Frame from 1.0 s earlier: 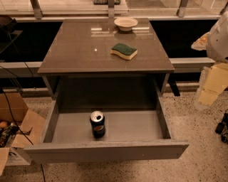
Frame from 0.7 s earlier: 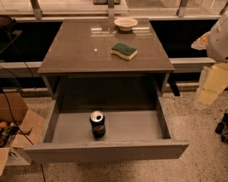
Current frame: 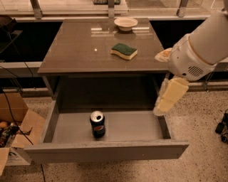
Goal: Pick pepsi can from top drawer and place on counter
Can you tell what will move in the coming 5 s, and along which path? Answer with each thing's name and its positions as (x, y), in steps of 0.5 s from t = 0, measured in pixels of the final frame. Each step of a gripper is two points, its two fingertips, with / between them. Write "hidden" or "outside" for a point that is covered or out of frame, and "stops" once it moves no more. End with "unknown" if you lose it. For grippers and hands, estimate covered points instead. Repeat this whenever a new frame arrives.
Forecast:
blue pepsi can: (98, 124) (98, 124) (98, 124) (98, 124) (98, 124) (97, 123) (96, 122) (98, 112) (103, 90) (102, 64) (97, 42)
robot gripper with yellow fingers: (157, 114)/(156, 58) (134, 119)/(134, 67) (123, 123)/(124, 74) (114, 124)/(117, 79) (102, 128)/(107, 87) (96, 128)/(100, 99) (90, 128)/(93, 112) (92, 117)/(96, 102) (97, 94)/(100, 79) (96, 69)/(100, 53) (92, 45)/(95, 31)

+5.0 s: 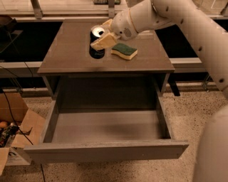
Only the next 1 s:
blue pepsi can: (97, 42) (94, 42) (94, 49)
robot gripper with yellow fingers: (92, 45)/(95, 31) (88, 44)/(92, 30) (88, 51)/(91, 37)

